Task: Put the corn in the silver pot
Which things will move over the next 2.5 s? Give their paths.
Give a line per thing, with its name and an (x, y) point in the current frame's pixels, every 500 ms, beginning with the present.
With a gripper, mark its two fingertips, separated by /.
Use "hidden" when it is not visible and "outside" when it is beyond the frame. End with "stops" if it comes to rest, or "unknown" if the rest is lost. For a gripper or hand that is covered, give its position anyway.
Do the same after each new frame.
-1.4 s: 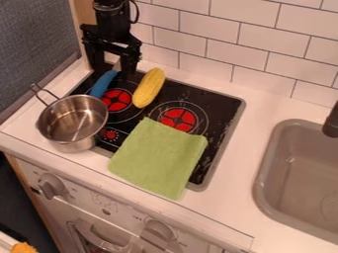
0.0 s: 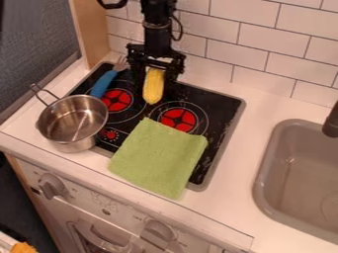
yellow corn cob: (154, 85) (135, 88) (100, 89) (79, 99) (76, 104) (77, 102)
silver pot: (72, 122) (72, 122) (72, 122) (72, 122) (67, 113) (65, 110)
black robot gripper: (138, 88)/(168, 93) (124, 84)/(152, 94) (93, 83)/(121, 93) (71, 91)/(100, 100) (67, 96)/(98, 107) (75, 88)/(105, 100)

